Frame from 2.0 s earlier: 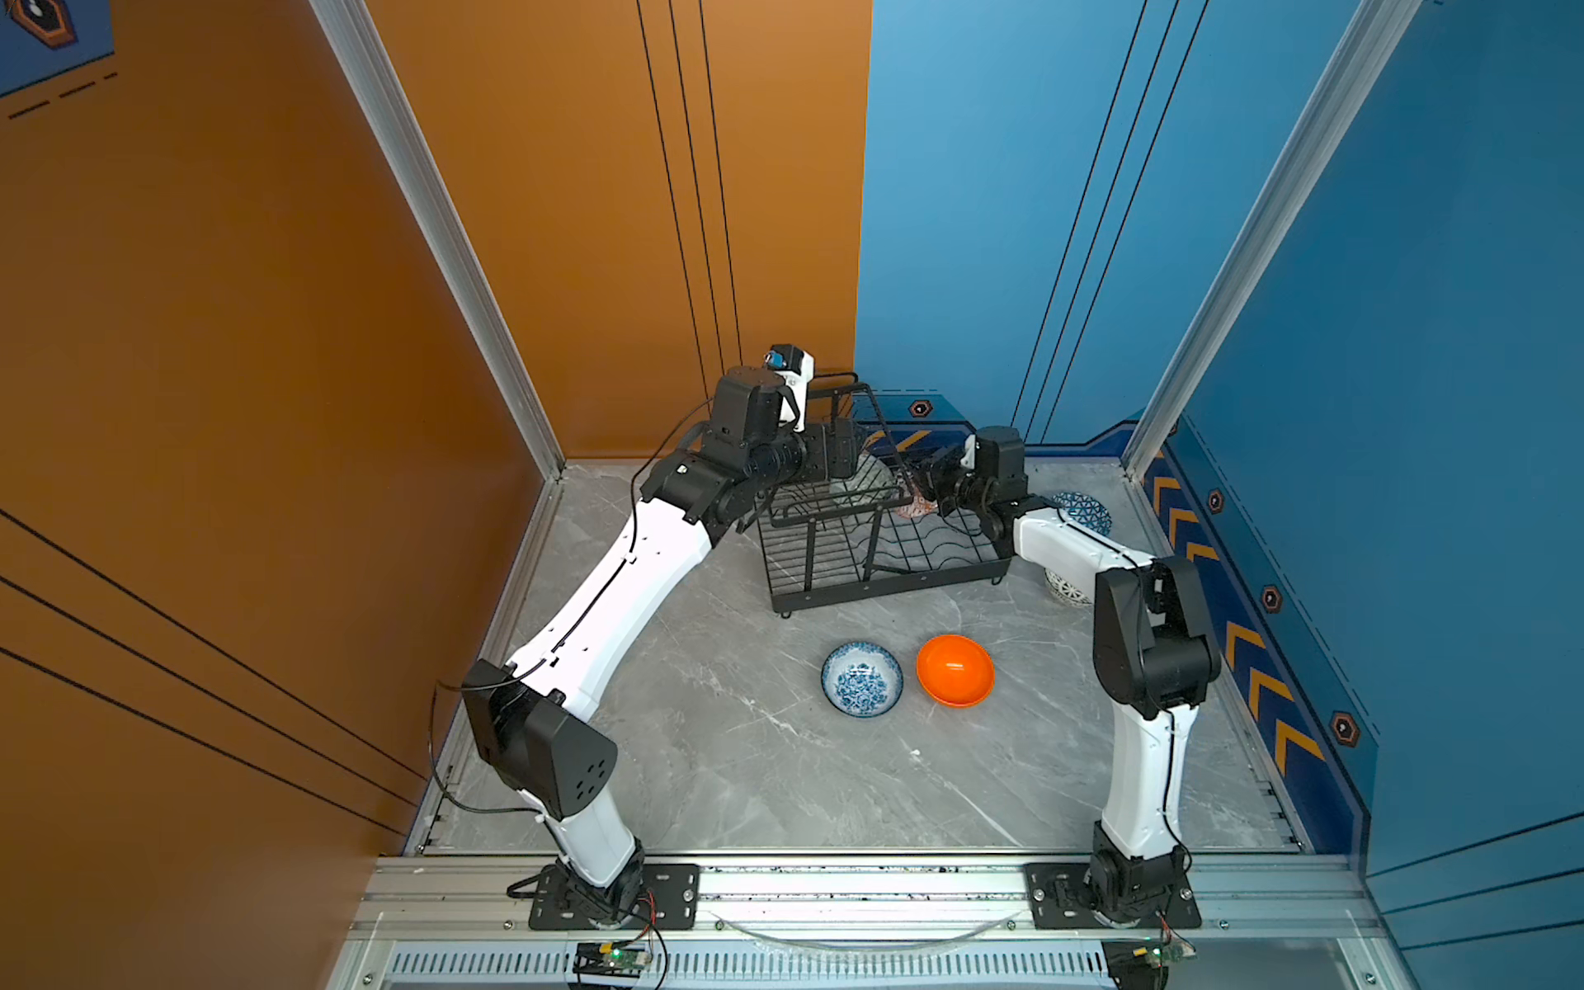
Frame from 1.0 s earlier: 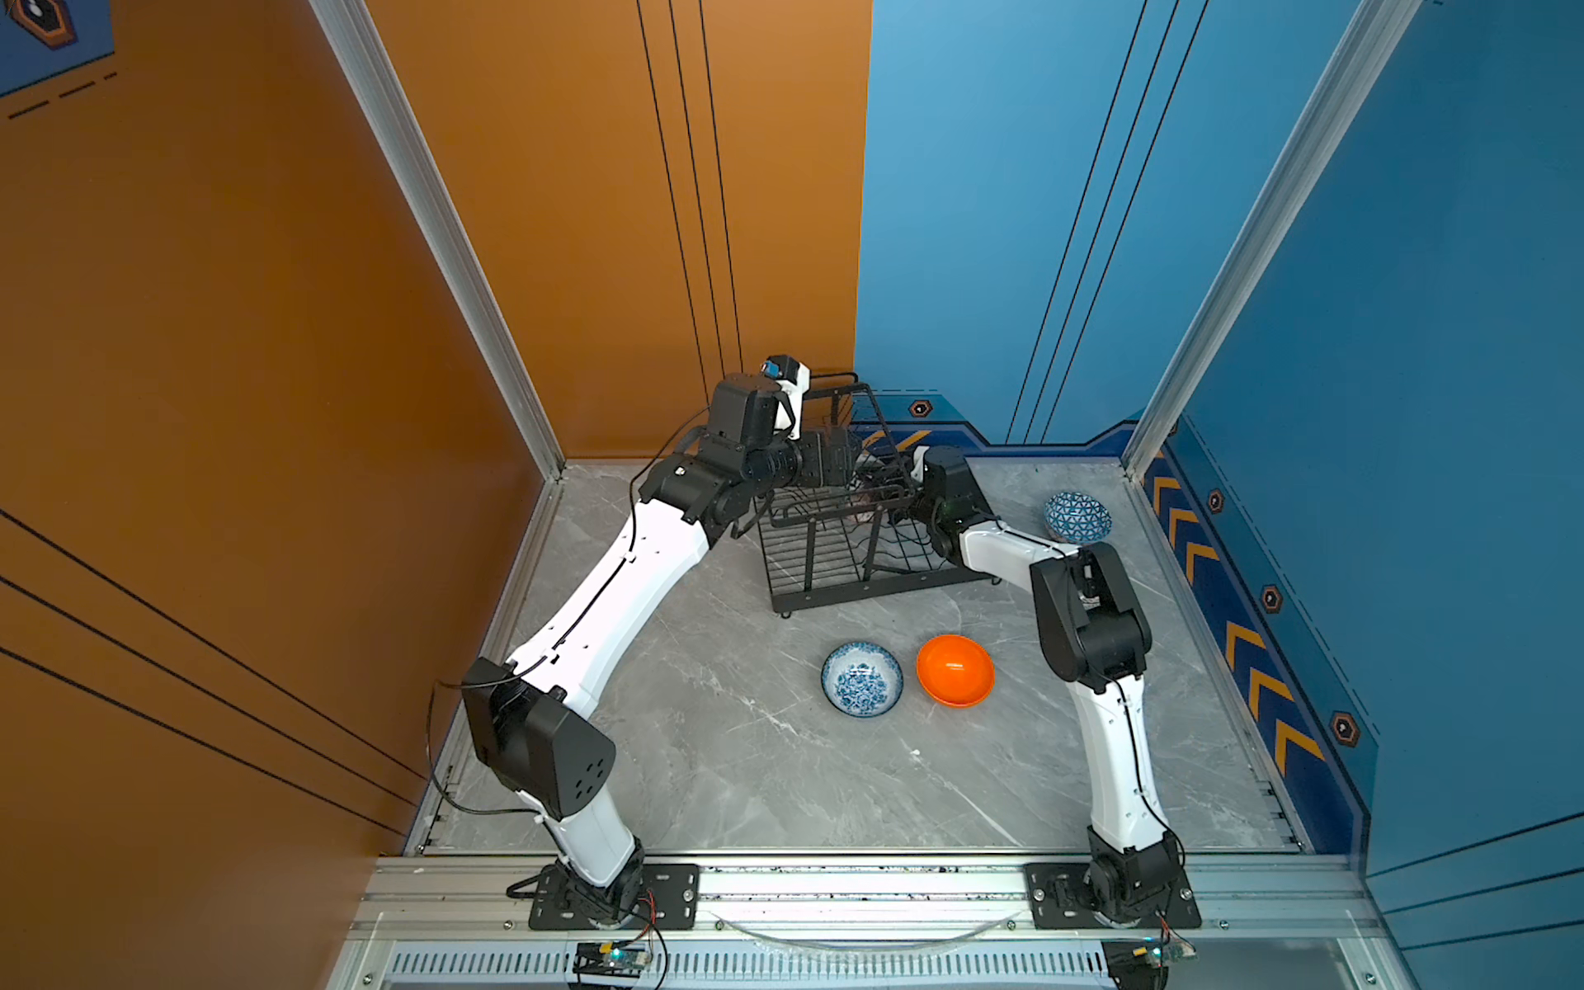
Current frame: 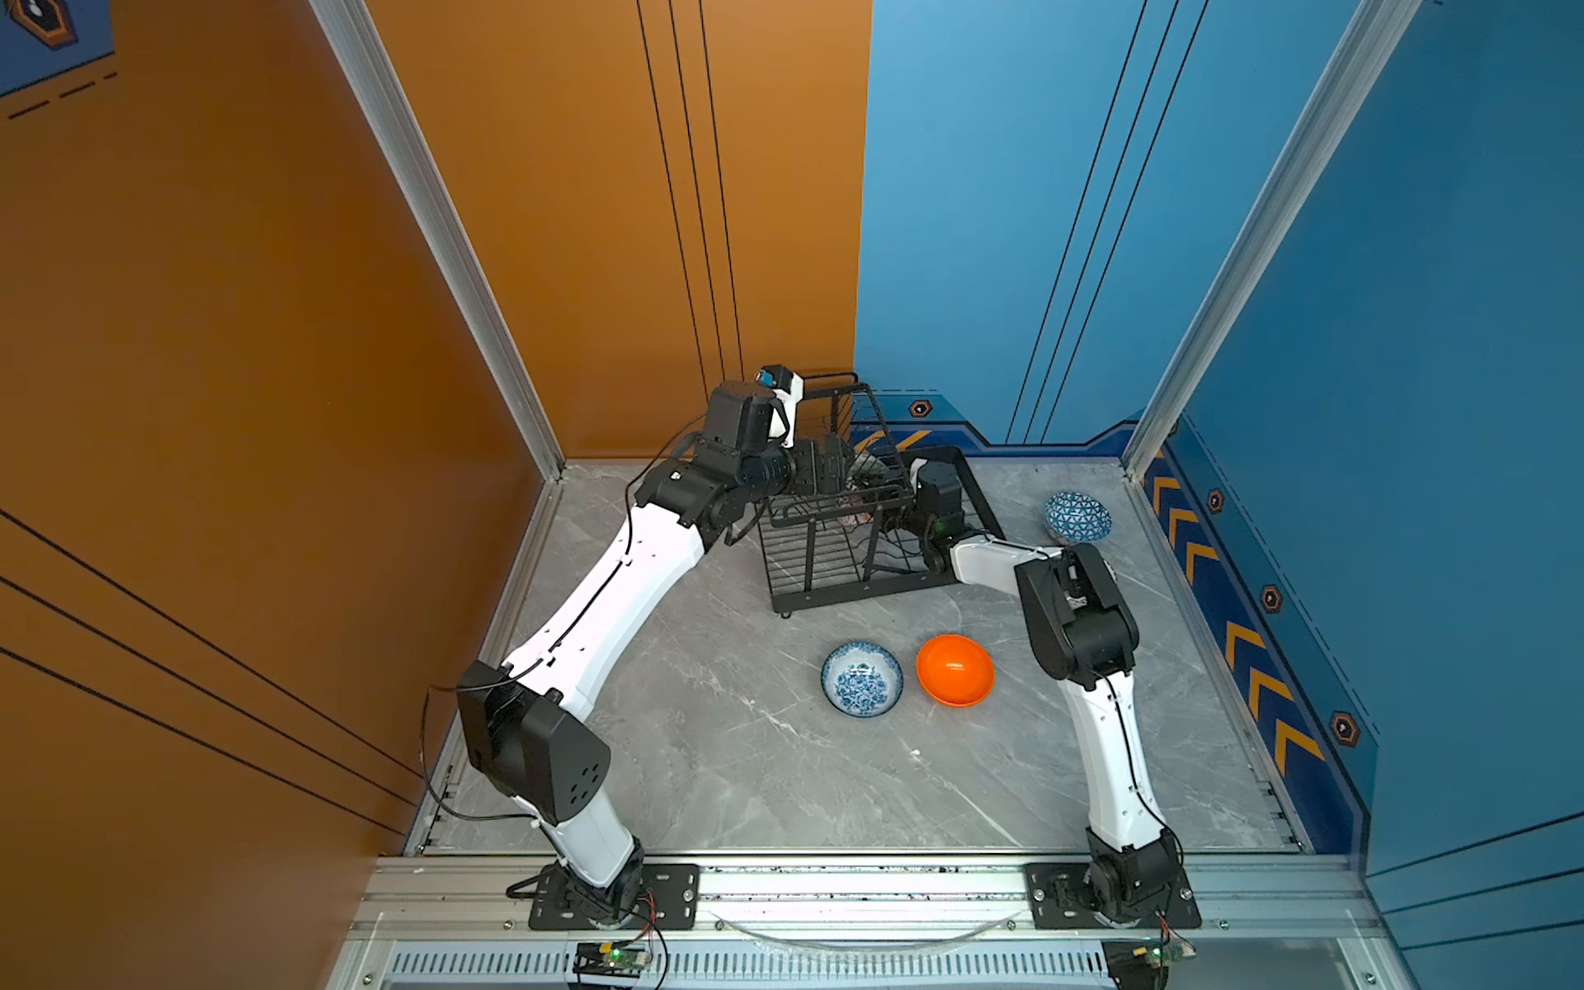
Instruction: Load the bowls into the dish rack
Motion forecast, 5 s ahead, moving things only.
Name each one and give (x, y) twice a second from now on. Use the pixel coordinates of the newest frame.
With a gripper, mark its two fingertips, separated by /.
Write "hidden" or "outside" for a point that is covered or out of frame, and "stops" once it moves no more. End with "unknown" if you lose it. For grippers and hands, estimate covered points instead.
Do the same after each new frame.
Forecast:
robot's left gripper: (792, 455)/(851, 455) (790, 460)/(849, 459) (788, 463)/(847, 461) (788, 464)/(847, 462) (790, 461)/(849, 460) (787, 461)/(846, 457) (737, 507)/(798, 493) (728, 613)/(787, 588) (781, 680)/(843, 665) (811, 691)/(842, 683) (831, 690)/(834, 690)
robot's right gripper: (855, 477)/(855, 481) (858, 481)/(858, 485) (859, 482)/(859, 490) (859, 482)/(860, 495) (871, 467)/(872, 489) (894, 453)/(895, 497) (926, 449)/(935, 498) (961, 438)/(999, 476) (982, 500)/(1029, 534) (990, 514)/(1039, 548) (999, 511)/(1048, 548)

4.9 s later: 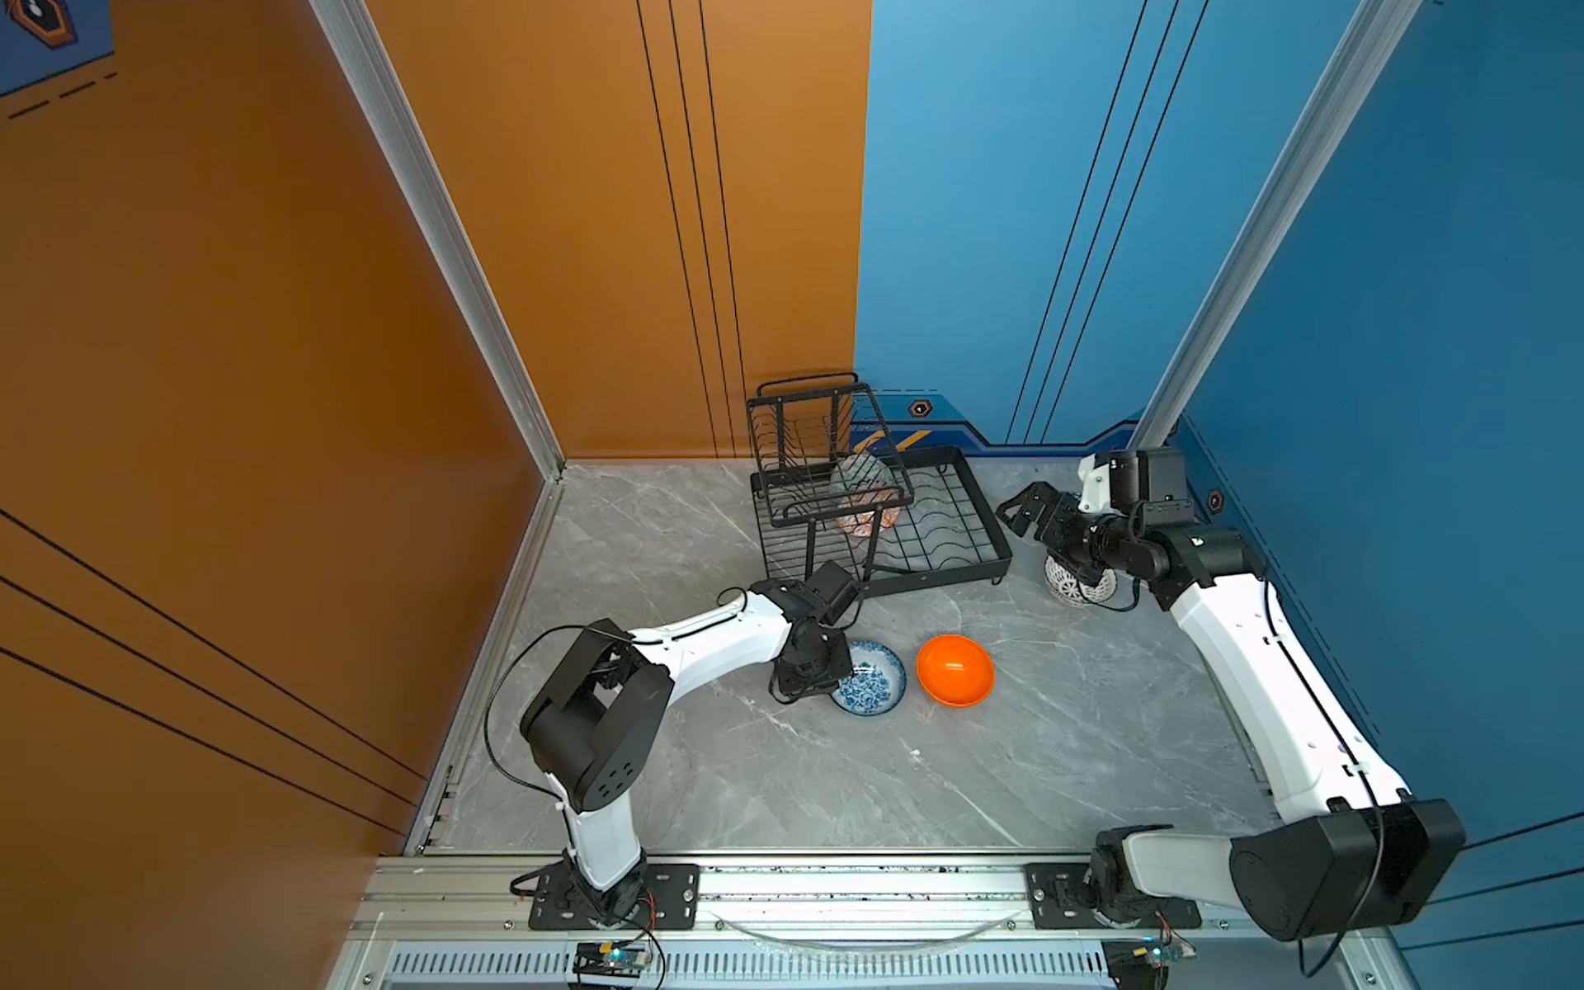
blue and white floral bowl: (866, 678) (869, 651) (931, 526) (954, 429) (931, 372) (916, 348) (908, 350) (900, 354) (925, 350) (958, 390) (948, 473)
robot's left gripper: (830, 690)/(834, 689) (828, 662)/(832, 661) (888, 528)/(892, 528) (911, 425)/(915, 425) (877, 359)/(881, 359) (864, 341)/(868, 341) (864, 352)/(868, 352) (844, 359)/(863, 358) (811, 351)/(882, 345) (808, 364)/(876, 361) (831, 425)/(893, 425)
robot's right gripper: (999, 511)/(1047, 548) (999, 500)/(1045, 539) (1054, 424)/(1089, 478) (1090, 349)/(1110, 416) (979, 299)/(985, 369) (929, 295)/(924, 351) (908, 301)/(905, 322) (891, 314)/(891, 320) (924, 309)/(923, 314) (964, 351)/(963, 356) (950, 449)/(951, 453)

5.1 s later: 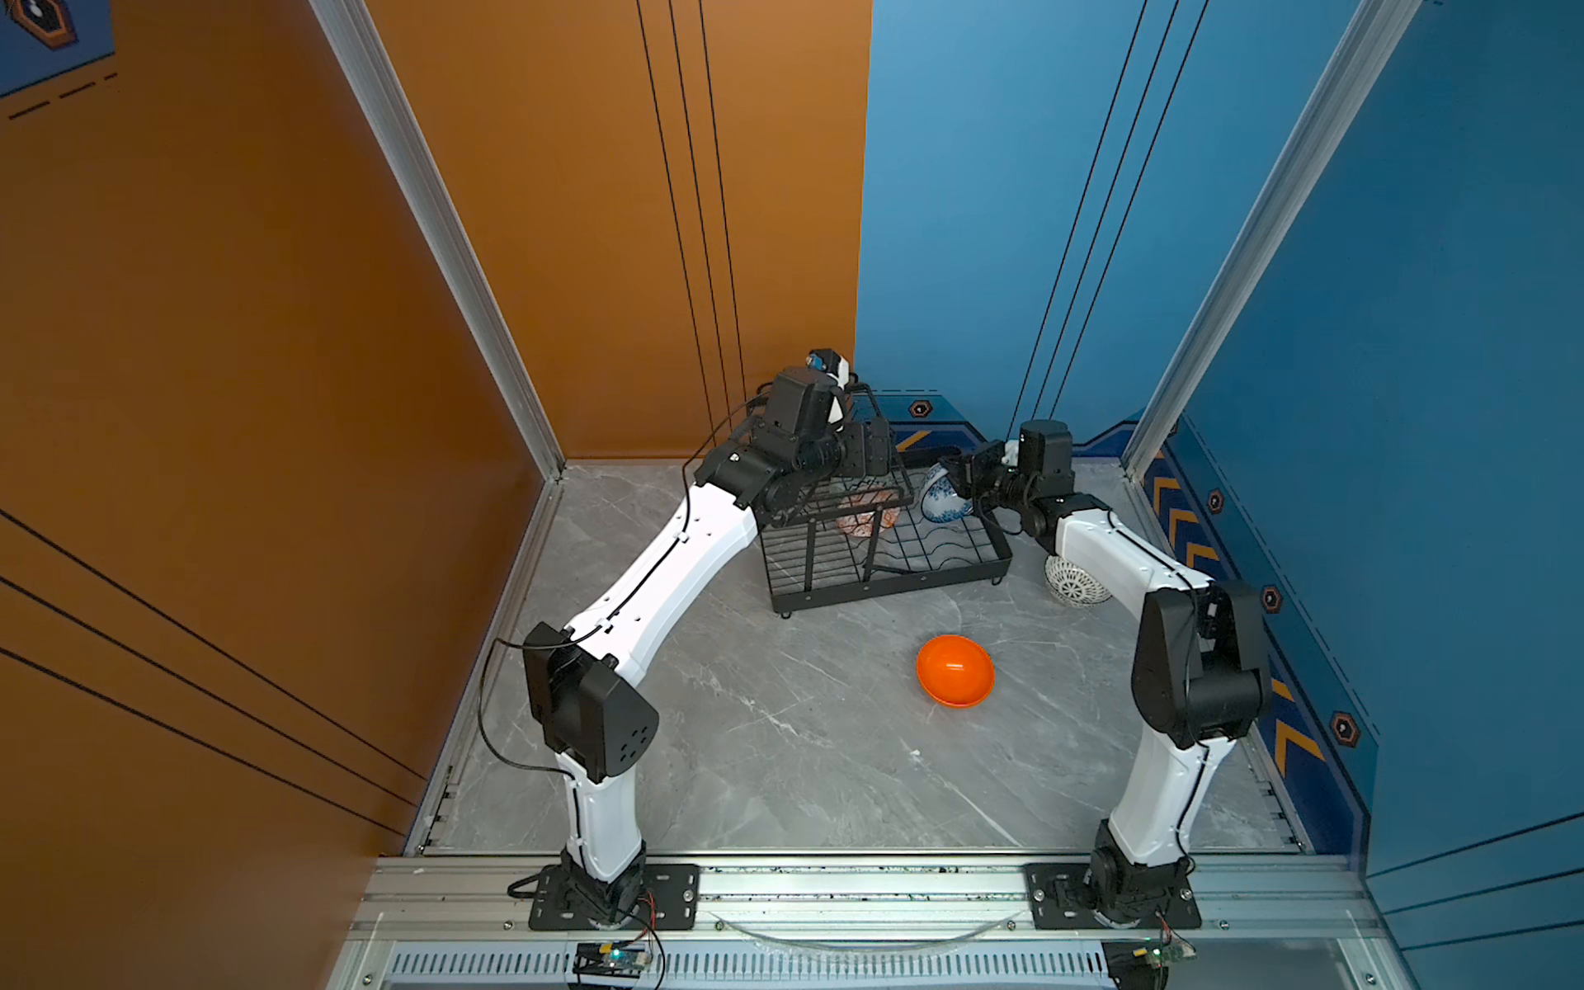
blue and white floral bowl: (943, 495) (901, 515) (876, 534) stops
robot's left gripper: (830, 436)/(892, 436) (831, 452)/(893, 454) (830, 462)/(892, 464) (824, 474)/(885, 476) stops
robot's right gripper: (940, 460)/(940, 464) (894, 479)/(895, 483) (869, 499)/(870, 503) (862, 502)/(862, 506) (867, 509)/(867, 512) (870, 510)/(869, 514) (870, 509)/(870, 517) (877, 507)/(877, 522) (887, 498)/(887, 517) (902, 488)/(904, 513) (923, 477)/(927, 509)

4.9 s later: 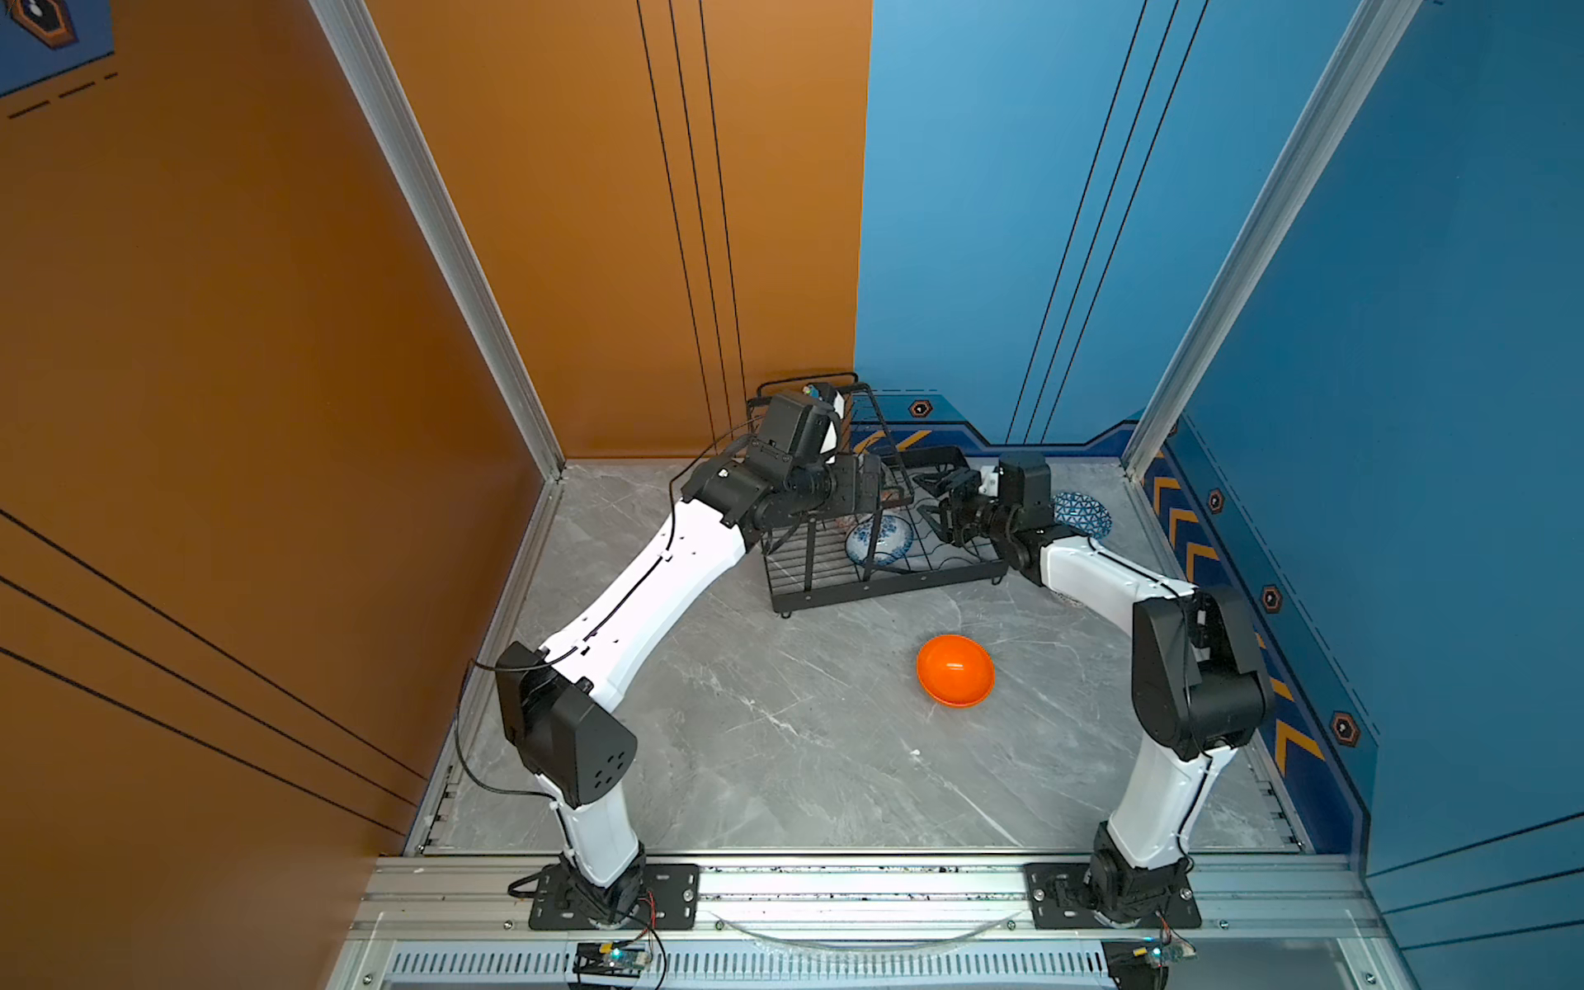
orange bowl: (955, 668) (955, 668) (955, 668) (955, 668) (955, 668) (961, 676) (975, 672) (997, 539) (975, 410) (897, 336) (873, 320)
robot's left gripper: (821, 477)/(884, 480) (857, 472)/(923, 490) (905, 531)/(966, 567) (891, 620)/(951, 648) (894, 665)/(943, 682) (914, 680)/(936, 686) (934, 673)/(937, 674) (969, 526)/(972, 527) (949, 406)/(952, 406) (845, 331)/(848, 331) (827, 318)/(830, 318)
robot's right gripper: (916, 479)/(920, 507) (965, 453)/(970, 505) (1044, 453)/(1047, 508) (1035, 484)/(1041, 540) (1032, 507)/(1040, 564) (1035, 505)/(1042, 562) (1038, 506)/(1045, 563) (1088, 407)/(1085, 469) (1120, 331)/(1107, 399) (986, 251)/(978, 319) (907, 277)/(897, 344)

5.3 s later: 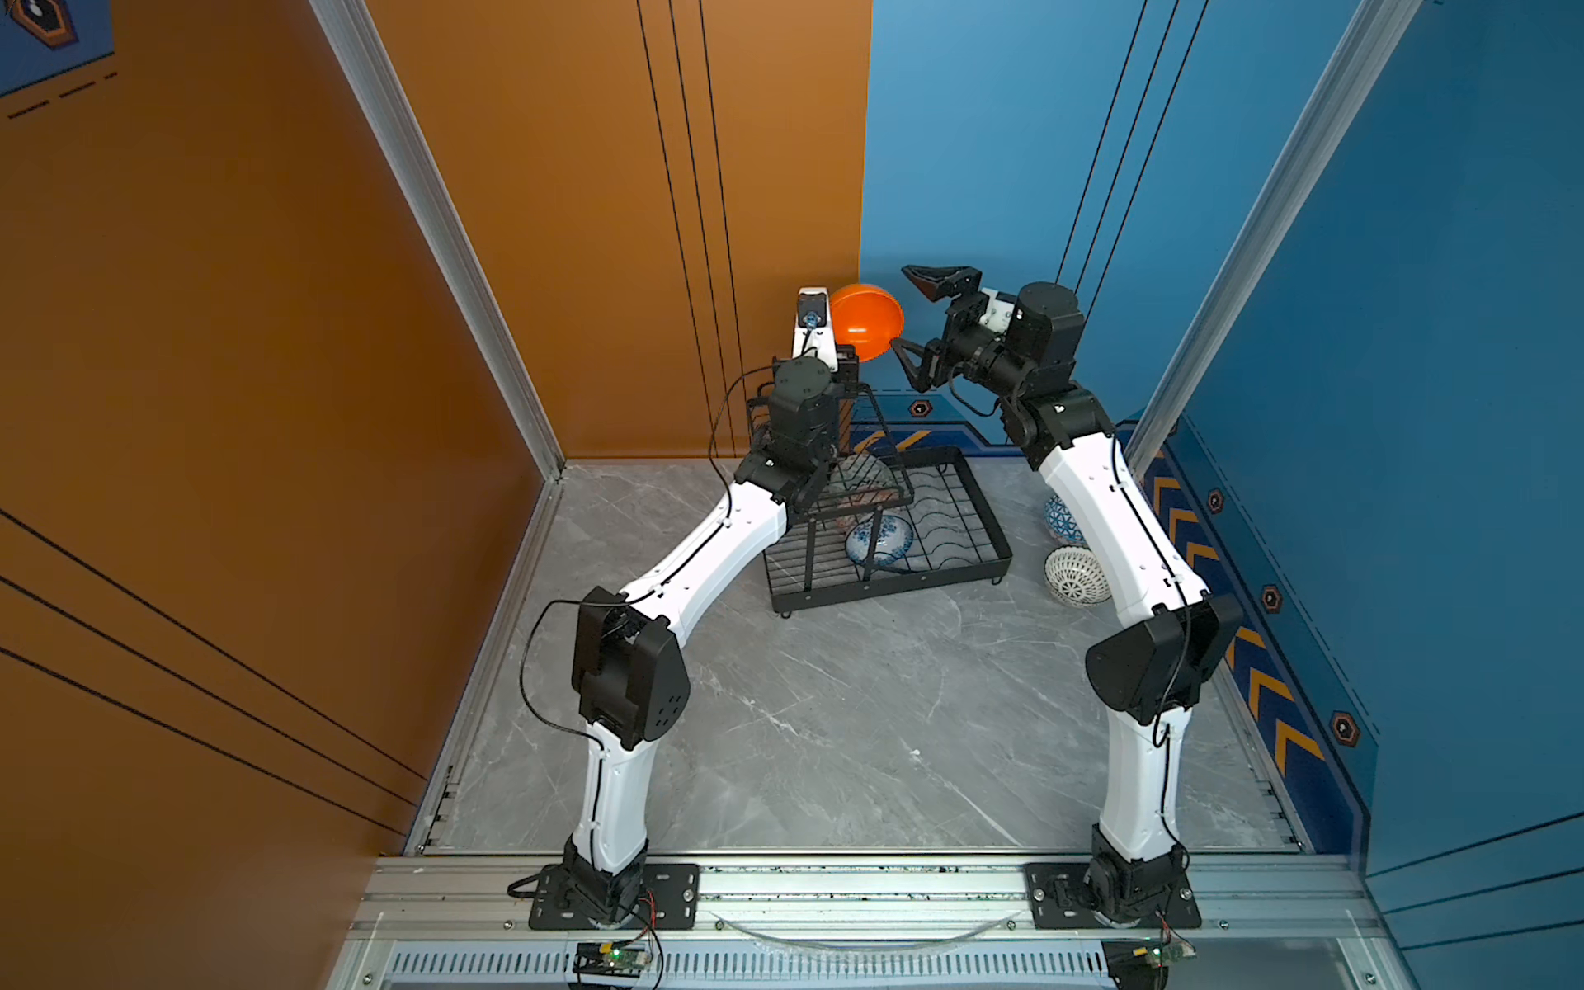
orange bowl: (864, 322) (869, 334) (874, 345) (874, 351) (875, 351) (880, 346) (908, 337) (934, 352) (942, 390) (943, 428) (931, 450)
robot's left gripper: (815, 321)/(819, 321) (808, 326)/(811, 326) (832, 344)/(836, 344) (831, 351)/(834, 351) (828, 351)/(831, 351) (815, 352)/(841, 351) (788, 347)/(859, 344) (810, 360)/(881, 358) (836, 385)/(903, 383) (855, 390)/(920, 389) (862, 401)/(924, 402)
robot's right gripper: (905, 270)/(893, 339) (895, 271)/(883, 340) (884, 285)/(875, 332) (873, 313)/(872, 319) (872, 313)/(871, 317) (880, 309)/(879, 313) (915, 301)/(914, 304) (944, 312)/(943, 315) (943, 403)/(944, 406) (944, 405)/(944, 407) (931, 427)/(931, 429)

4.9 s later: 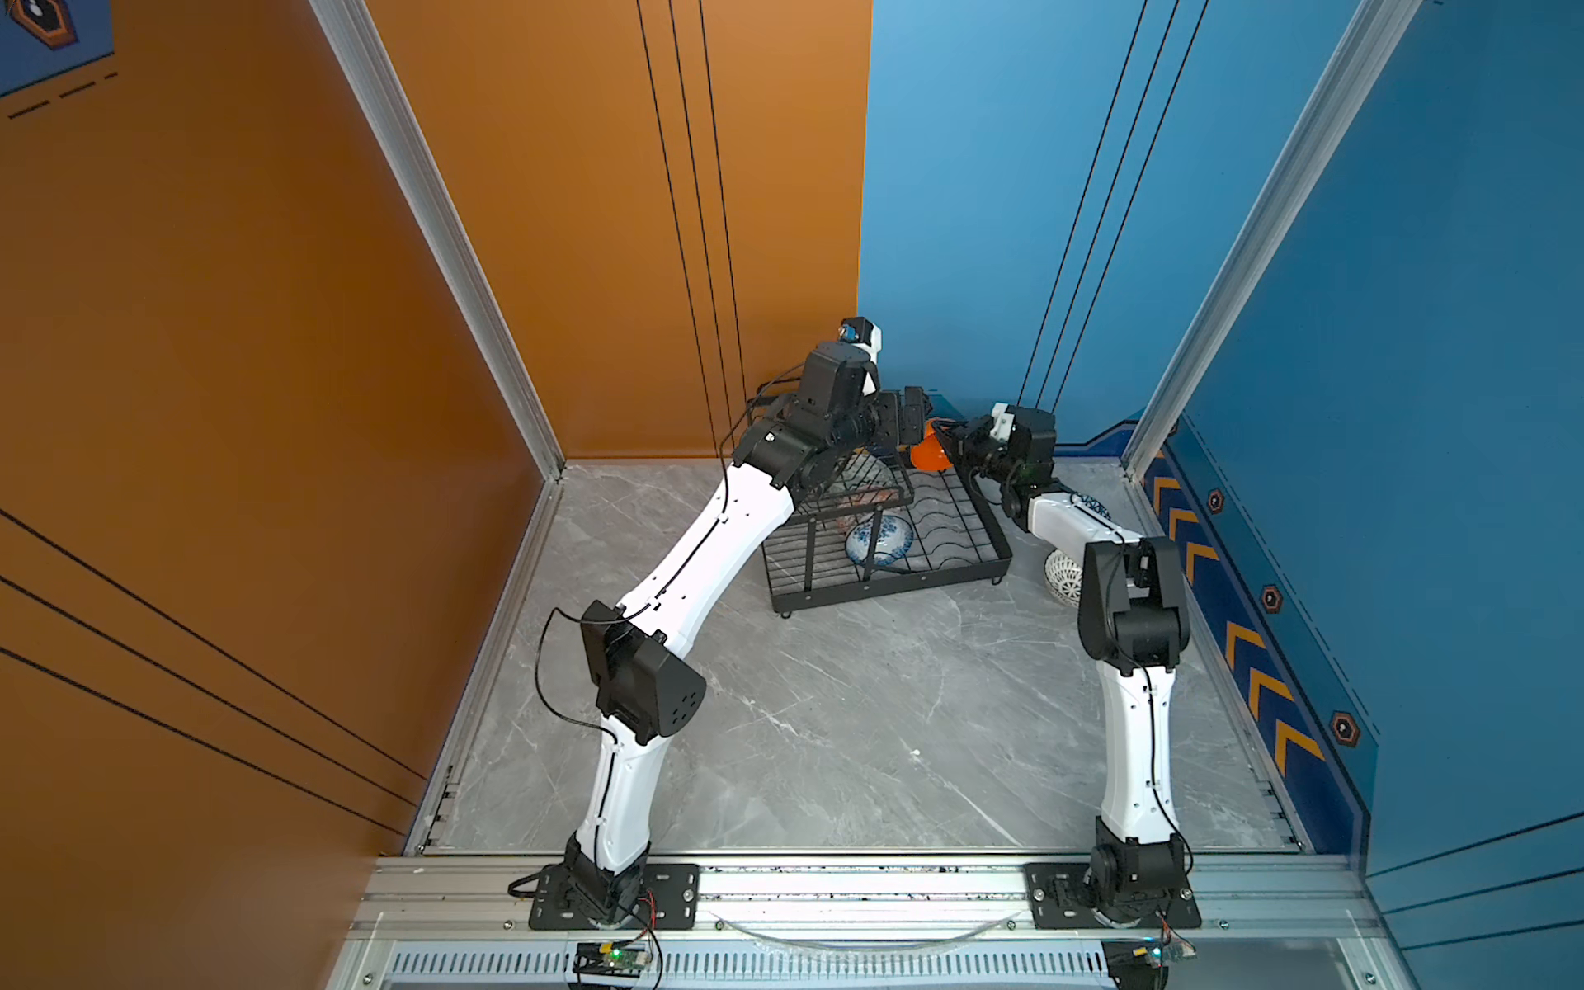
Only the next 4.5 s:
robot's right gripper: (933, 423)/(934, 426) (922, 435)/(922, 437) (918, 441)/(918, 443) (916, 439)/(916, 441) (912, 439)/(912, 441) (910, 447)/(910, 448) (916, 455)/(916, 457) (913, 455)/(914, 460) (910, 459)/(912, 469) (911, 461)/(915, 475)

